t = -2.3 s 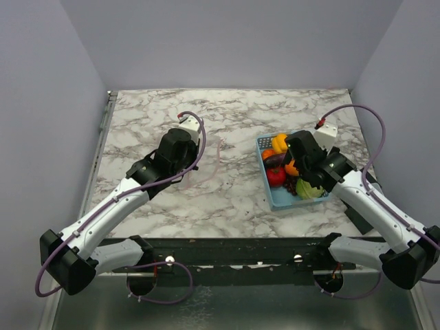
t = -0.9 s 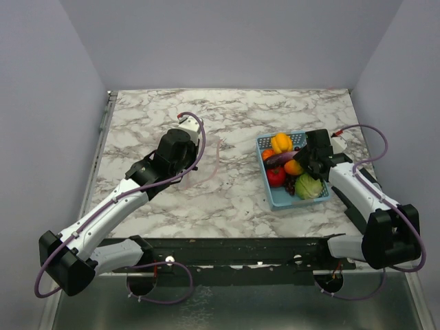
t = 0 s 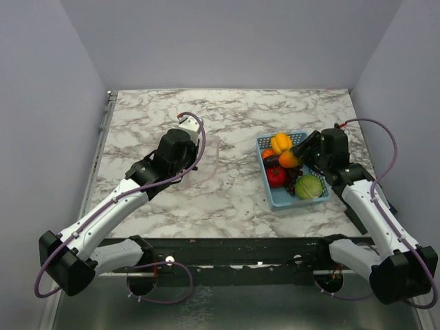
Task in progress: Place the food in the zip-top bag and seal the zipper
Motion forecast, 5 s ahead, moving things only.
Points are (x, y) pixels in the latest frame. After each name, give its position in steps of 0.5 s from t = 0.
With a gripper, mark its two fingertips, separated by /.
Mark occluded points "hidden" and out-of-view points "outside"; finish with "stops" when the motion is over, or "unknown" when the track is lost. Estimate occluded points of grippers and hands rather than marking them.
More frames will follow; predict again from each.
clear zip-top bag: (194, 162) (194, 162) (194, 162) (194, 162) (194, 162) (195, 162) (195, 162) (194, 162) (194, 162) (195, 157) (210, 153)
green-orange mango: (291, 158) (265, 154) (236, 159) (209, 165) (203, 167) (196, 168) hidden hidden hidden (193, 164) (215, 169)
robot's left gripper: (196, 153)/(196, 153) (195, 152)/(195, 152) (195, 152)/(195, 152) (195, 152)/(195, 152) (195, 152)/(195, 152) (194, 152)/(194, 152) (194, 152)/(194, 152) (194, 152)/(194, 152) (194, 152)/(194, 152) (194, 149)/(194, 149) (193, 134)/(193, 134)
robot's right gripper: (294, 149)/(305, 158) (265, 150)/(276, 153) (231, 155)/(240, 153) (206, 163)/(215, 160) (198, 159)/(208, 158) (195, 150)/(211, 150) (203, 153)/(219, 153) (210, 158)/(223, 159) (213, 165)/(214, 165) (217, 155)/(217, 155) (222, 126)/(222, 126)

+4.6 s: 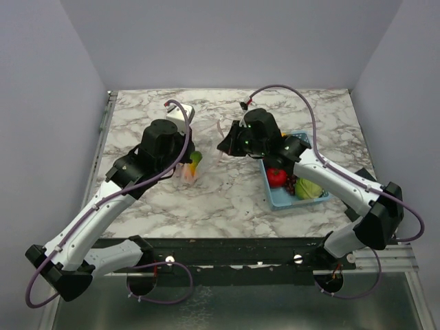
clear zip-top bag: (197, 153) (214, 155) (223, 159) (221, 156) (214, 163) (214, 154) stops
green-orange mango: (193, 164) (222, 170) (239, 173) (232, 173) (214, 175) stops
dark purple round fruit: hidden (216, 158) (232, 160) (225, 159) (207, 163) (209, 154) stops
robot's left gripper: (193, 144)/(193, 144) (193, 134)/(193, 134) (197, 165)/(197, 165) (199, 135)/(199, 135) (198, 162)/(198, 162) (194, 135)/(194, 135) (194, 145)/(194, 145) stops
robot's right gripper: (219, 147)/(219, 147) (223, 122)/(223, 122) (230, 152)/(230, 152) (233, 133)/(233, 133) (230, 154)/(230, 154) (228, 133)/(228, 133) (228, 142)/(233, 141) (236, 139)/(252, 138) (263, 160)/(286, 162) (283, 169)/(309, 174) (301, 173)/(324, 183)

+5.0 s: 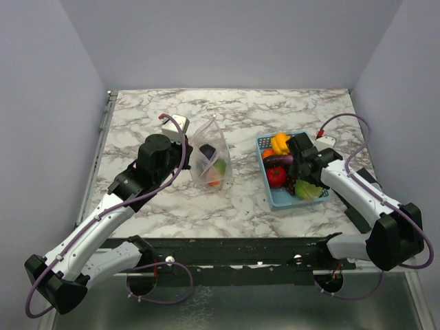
green cabbage: (309, 187) (309, 188) (307, 188) (307, 178) (305, 158) (287, 149) (262, 135) (235, 137) (209, 138) (211, 141) (209, 147)
robot's right gripper: (300, 173)/(324, 182) (304, 179)/(321, 186) (311, 184)/(312, 184) (312, 173)/(314, 174) (311, 154)/(313, 154) (294, 143)/(296, 144) (268, 130)/(270, 130) (229, 132)/(231, 131) (213, 133)/(215, 132) (216, 136)/(219, 135) (212, 141)/(214, 140)

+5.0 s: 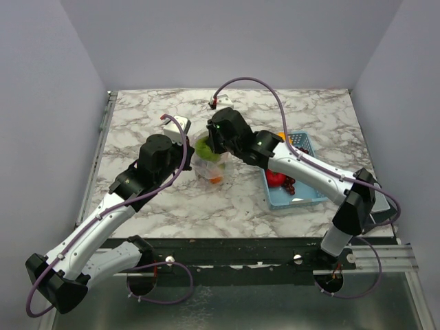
clear zip-top bag: (211, 158) (210, 157) (209, 157) (209, 158) (209, 157) (207, 157) (195, 161) (199, 170) stops
green-orange mango: (217, 171) (217, 170) (214, 171) (211, 174) (210, 175) (208, 176) (193, 187) (195, 196) stops
green cabbage: (209, 148) (208, 145) (206, 151) (208, 155) (210, 155) (208, 156) (199, 161) (205, 169) stops
dark purple round fruit: (204, 164) (203, 164) hidden hidden (201, 154) (199, 155) (179, 172) (182, 180) stops
robot's left gripper: (194, 148)/(194, 148) (194, 148)/(194, 148) (194, 148)/(194, 148) (194, 148)/(194, 148) (194, 148)/(194, 148) (194, 149)/(194, 149) (178, 131)/(178, 131) (186, 144)/(186, 144) (191, 142)/(191, 142) (194, 139)/(194, 139) (196, 140)/(196, 140)
robot's right gripper: (211, 140)/(214, 139) (204, 136)/(221, 132) (203, 134)/(225, 129) (215, 141)/(236, 138) (215, 148)/(230, 147) (218, 143)/(218, 143) (224, 137)/(224, 137) (232, 149)/(232, 149) (231, 140)/(244, 140) (251, 148)/(268, 149) (264, 165)/(287, 167)

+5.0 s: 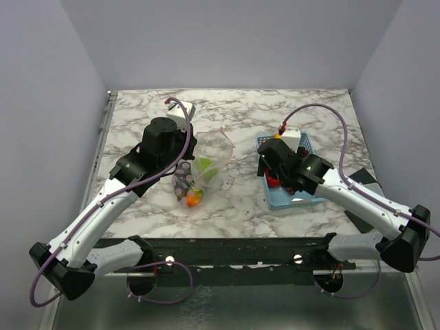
red tomato: (276, 177) (276, 177) (276, 177) (276, 177) (274, 177) (276, 172) (275, 162) (261, 144) (232, 144) (212, 153) (208, 158)
long purple eggplant: hidden (284, 159) (284, 159) (284, 159) (284, 159) (284, 160) (283, 166) (284, 170) stops
robot's right gripper: (264, 165)/(287, 168) (273, 170)/(296, 175) (270, 169)/(291, 176) (268, 169)/(288, 176) (271, 171)/(283, 175) (274, 165)/(287, 171) (277, 155)/(290, 159) (260, 139)/(273, 139) (223, 142)/(236, 138) (205, 151)/(219, 146) (194, 150)/(213, 145)

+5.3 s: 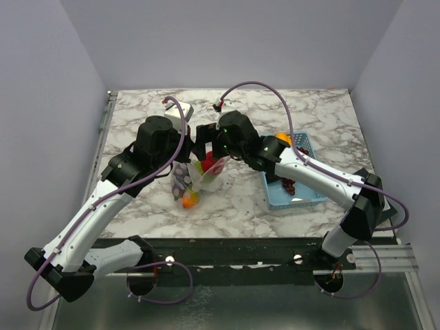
clear zip-top bag: (199, 171) (199, 171) (199, 171) (199, 170) (200, 168) (203, 167) (206, 166) (209, 166) (211, 168) (210, 168) (212, 164)
green-orange mango: (190, 197) (190, 197) (189, 197) (188, 197) (195, 196) (203, 193) (211, 191) (218, 190) stops
green cabbage: (203, 173) (203, 173) (203, 173) (203, 173) (204, 171) (208, 168) (213, 165) (219, 165) (223, 166) (218, 162) (224, 165)
red tomato: (212, 163) (212, 164) (212, 165) (212, 166) (210, 166) (208, 170) (206, 174) (206, 176) stops
dark purple round fruit: (181, 179) (181, 179) (181, 179) (181, 180) (186, 178) (192, 172) (199, 166) (205, 163) (208, 165) (203, 165) (210, 163)
robot's left gripper: (194, 144)/(194, 144) (194, 144)/(194, 144) (194, 144)/(194, 144) (193, 145)/(193, 145) (191, 145)/(191, 145) (187, 146)/(187, 146) (183, 150)/(183, 150) (179, 153)/(179, 153) (181, 146)/(181, 146) (186, 156)/(186, 156) (184, 149)/(184, 149)
robot's right gripper: (192, 150)/(215, 144) (201, 146)/(223, 140) (221, 153)/(240, 152) (225, 157)/(235, 157) (220, 137)/(220, 137) (218, 138)/(218, 138) (228, 144)/(228, 144) (227, 135)/(227, 135) (229, 135)/(229, 135) (230, 141)/(230, 141) (231, 141)/(231, 141)

